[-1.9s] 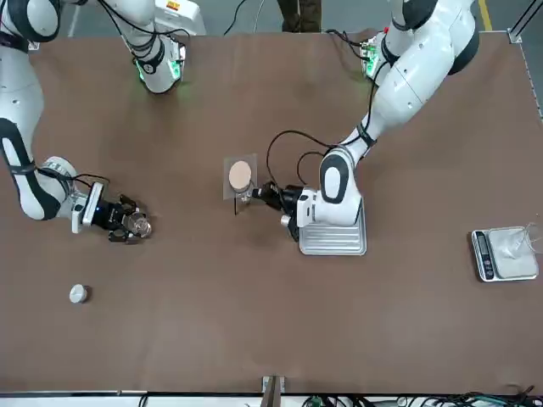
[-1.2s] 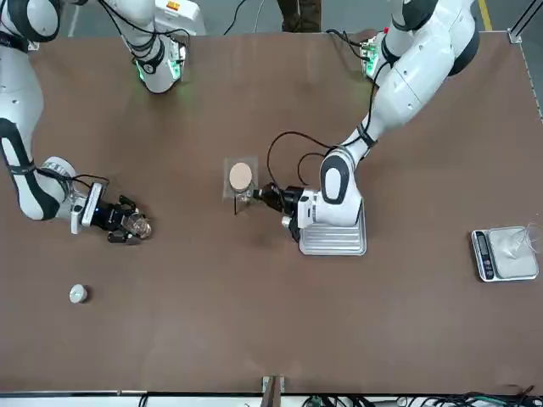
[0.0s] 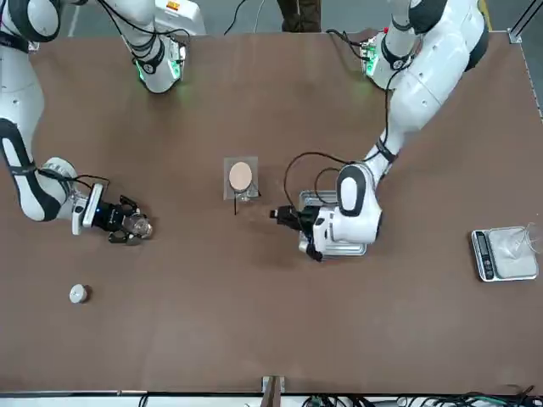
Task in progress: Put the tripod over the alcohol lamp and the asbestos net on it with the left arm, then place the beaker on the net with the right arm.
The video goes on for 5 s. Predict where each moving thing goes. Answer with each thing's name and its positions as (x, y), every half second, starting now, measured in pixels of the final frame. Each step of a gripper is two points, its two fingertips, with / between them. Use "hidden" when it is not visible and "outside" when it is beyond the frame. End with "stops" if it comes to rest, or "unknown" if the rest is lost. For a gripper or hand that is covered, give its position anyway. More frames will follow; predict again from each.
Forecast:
clear glass beaker: (139, 225) (148, 228) (161, 226) (187, 210) (212, 192) (231, 171) (239, 163) (239, 166) stops
left gripper: (147, 215)/(141, 237) (156, 217)/(150, 240) (169, 215)/(163, 239) (194, 198)/(189, 223) (218, 181)/(214, 206) (236, 161)/(235, 185) (243, 153)/(242, 176) (243, 155)/(242, 178) (243, 156)/(242, 178) (243, 155)/(241, 180) (243, 153)/(240, 183)
right gripper: (271, 212)/(271, 216) (325, 220)/(325, 225) (374, 224)/(374, 229) (401, 210)/(401, 216) (423, 195)/(424, 202) (432, 174)/(433, 180) (432, 165)/(434, 170) (436, 162)/(439, 168) (439, 156)/(442, 162) (445, 157)/(467, 159) (451, 159)/(490, 157)

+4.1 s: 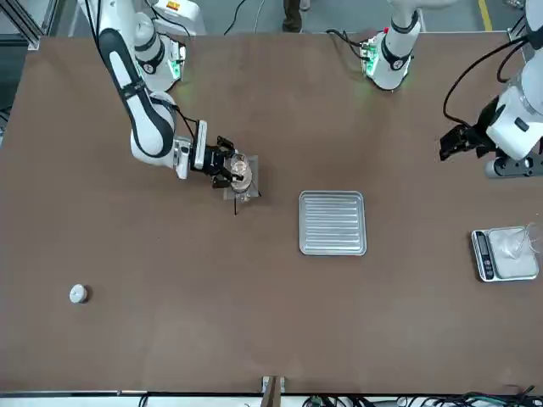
left gripper: (243, 156)/(242, 178) (243, 154)/(241, 181) (243, 153)/(239, 184) (240, 153)/(236, 187) (235, 155)/(231, 189) (220, 166)/(213, 199) (191, 183)/(182, 219) (165, 203)/(152, 242) (147, 236)/(127, 274) (128, 259)/(100, 292) (126, 266)/(92, 282)
right gripper: (440, 155)/(443, 160) (447, 157)/(473, 158) (451, 159)/(490, 157) stops

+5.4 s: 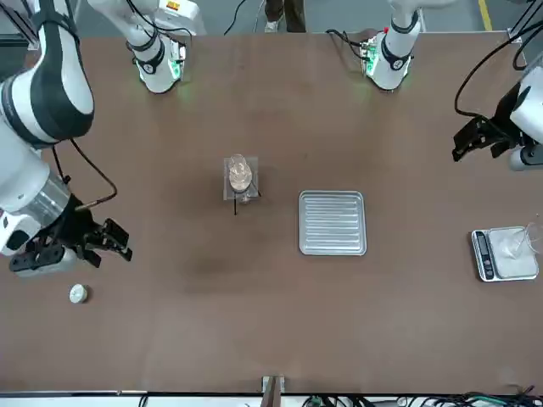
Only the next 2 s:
left gripper: (130, 259)/(98, 266) (121, 239)/(87, 245) (102, 216)/(67, 220) (77, 179)/(40, 181) (70, 149)/(32, 149)

